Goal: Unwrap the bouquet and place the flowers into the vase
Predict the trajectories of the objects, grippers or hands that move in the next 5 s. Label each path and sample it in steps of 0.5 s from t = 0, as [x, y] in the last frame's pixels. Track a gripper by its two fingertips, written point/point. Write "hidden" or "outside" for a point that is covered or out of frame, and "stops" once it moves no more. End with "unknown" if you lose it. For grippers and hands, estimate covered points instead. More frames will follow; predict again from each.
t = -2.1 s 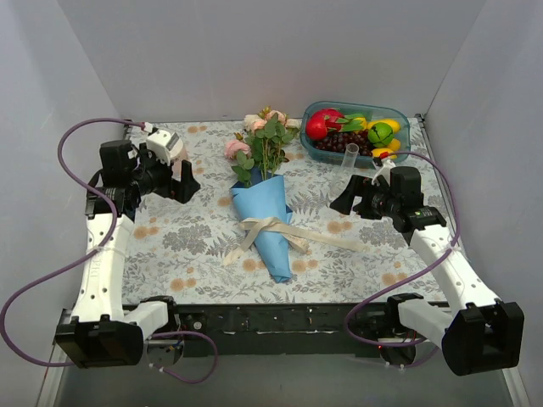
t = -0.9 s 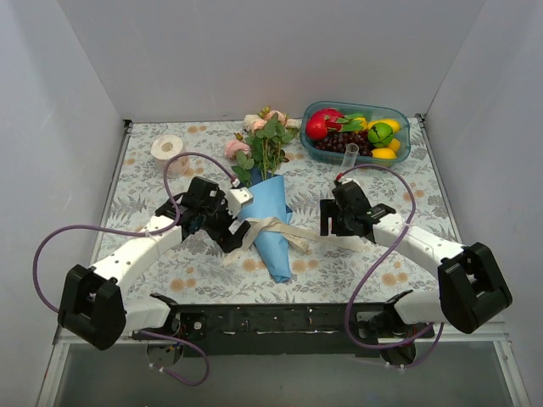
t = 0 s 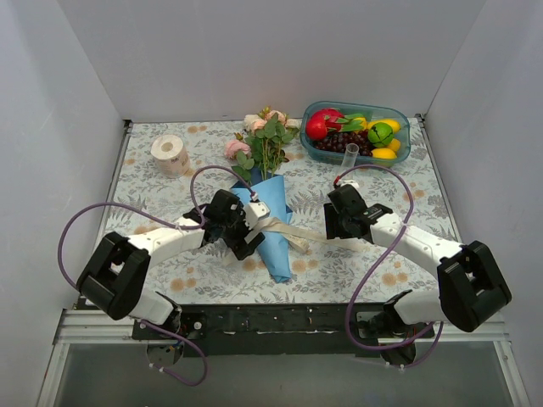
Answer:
cream ribbon: [278, 232] [278, 231] [277, 230] [276, 229] [275, 229] [277, 227] [278, 225] [275, 228] [269, 233] [267, 234] [263, 235]
robot's left gripper: [239, 230]/[253, 253] [242, 239]/[244, 242] [233, 232]/[234, 233] [233, 232]/[234, 233] [233, 233]/[234, 234] [232, 231]/[233, 232] [219, 221]/[220, 222] [166, 207]/[167, 208] [102, 208]/[134, 214] [113, 186]/[146, 194] [126, 180]/[156, 188]
robot's right gripper: [331, 233]/[352, 231] [327, 234]/[348, 230] [314, 233]/[333, 227] [293, 232]/[309, 222] [294, 224]/[294, 224] [315, 214]/[315, 214] [347, 207]/[347, 207] [390, 204]/[390, 204] [405, 201]/[406, 201] [366, 177]/[389, 179] [280, 199]/[300, 193]

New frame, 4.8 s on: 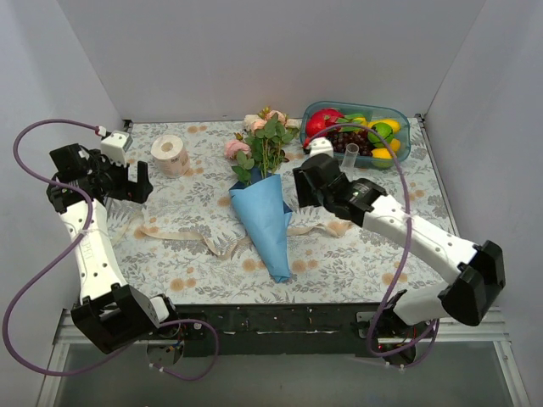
robot's left gripper: [122, 179]/[152, 187] [128, 182]/[157, 190] [130, 187]/[159, 195] [129, 185]/[158, 194] [129, 185]/[158, 194] [132, 190]/[160, 199] [133, 192]/[161, 202] stops
robot's right gripper: [302, 193]/[324, 188] [266, 210]/[285, 204] [264, 225]/[281, 220] [244, 226]/[258, 220] [265, 197]/[283, 192] [256, 165]/[272, 162] [264, 177]/[278, 173] [261, 174]/[275, 171] [271, 183]/[271, 183] [256, 154]/[256, 154] [280, 206]/[292, 202]

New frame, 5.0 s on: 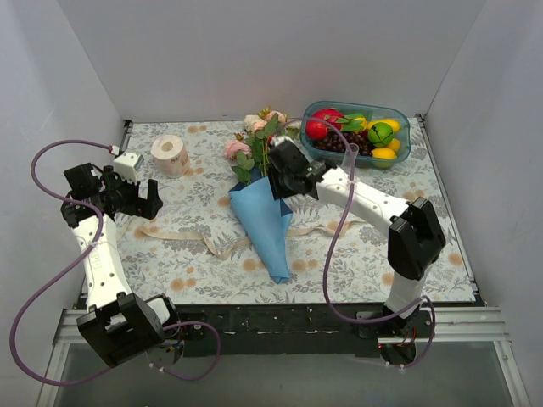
robot's right gripper: [275, 194]/[286, 191] [281, 244]/[291, 240] [275, 252]/[285, 246] [286, 282]/[292, 270] [275, 282]/[279, 270] [268, 268]/[273, 258] [264, 275]/[268, 264] [286, 214]/[297, 209] [286, 215]/[298, 213] [284, 218]/[296, 218] [282, 223]/[294, 224]

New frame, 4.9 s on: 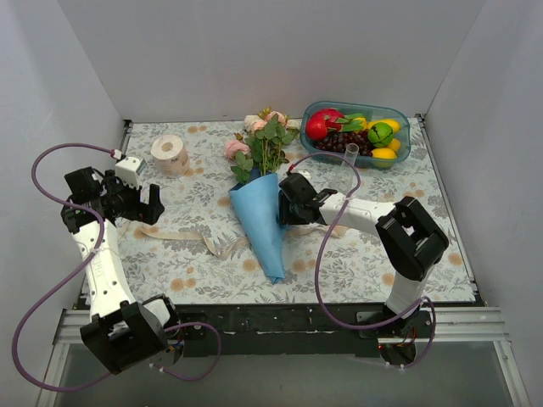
blue wrapping paper: [261, 216] [261, 216] [251, 206] [239, 191] [272, 206] [305, 221] [307, 222] [307, 222] [305, 222] [299, 226] [285, 237]
robot's left gripper: [135, 198]/[164, 208] [135, 198]/[164, 208] [135, 195]/[164, 204] [135, 191]/[164, 200] [134, 189]/[163, 198] stops
robot's right gripper: [281, 220]/[293, 220] [284, 224]/[286, 224] [275, 194]/[275, 194] [232, 166]/[232, 166] [319, 219]/[319, 219] [298, 209]/[326, 204] [283, 204]/[307, 199] [282, 206]/[282, 206] [250, 218]/[258, 214] [289, 220]/[301, 218] [258, 235]/[269, 230]

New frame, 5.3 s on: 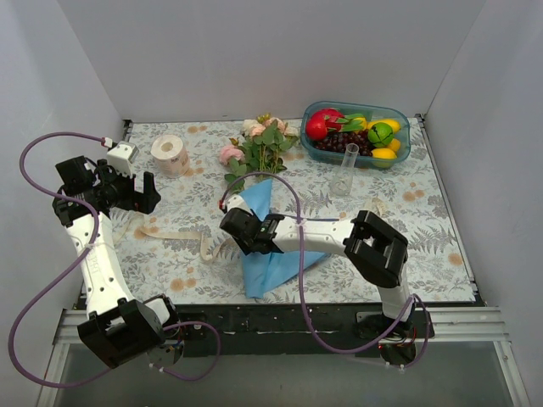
blue wrapping paper: [276, 244] [276, 243] [277, 243] [277, 242] [275, 242] [269, 227] [258, 225] [247, 229] [239, 231] stops
robot's left gripper: [131, 187]/[160, 196] [131, 187]/[160, 196] [130, 186]/[160, 195] [129, 186]/[159, 194] [128, 186]/[158, 194] [128, 186]/[158, 194] [128, 185]/[158, 193] [110, 170]/[143, 173] [79, 155]/[114, 153] [85, 155]/[118, 154] [95, 165]/[127, 165]
robot's right gripper: [247, 242]/[257, 235] [272, 226]/[285, 219] [284, 247]/[295, 240] [274, 249]/[285, 243] [272, 249]/[276, 247] [280, 227]/[280, 227] [257, 190]/[257, 190] [201, 242]/[212, 228] [244, 184]/[261, 171] [266, 186]/[277, 178] [254, 206]/[262, 196]

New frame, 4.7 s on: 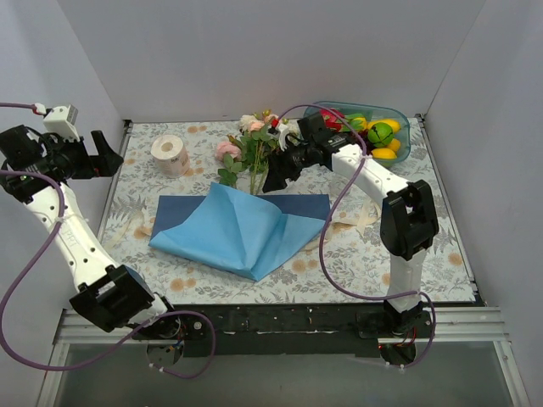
blue wrapping paper: [239, 231] [239, 231] [239, 231] [240, 231] [241, 231] [245, 241] [246, 257] [244, 274] [256, 287] [271, 297] [271, 297]
robot's left gripper: [90, 159]/[122, 158] [96, 165]/[127, 165] [106, 173]/[135, 172] [106, 173]/[135, 173] [105, 171]/[135, 172] [110, 173]/[138, 174] [109, 173]/[137, 174] [106, 170]/[136, 173] [121, 167]/[148, 173] [182, 167]/[204, 175] [196, 188]/[219, 196]
robot's right gripper: [262, 190]/[271, 181] [255, 213]/[264, 204] [256, 206]/[265, 196] [251, 207]/[255, 202] [252, 202]/[252, 202] [239, 288]/[239, 288] [273, 347]/[278, 329] [276, 378]/[293, 342] [238, 281]/[269, 246] [259, 162]/[287, 152] [251, 186]/[266, 181]

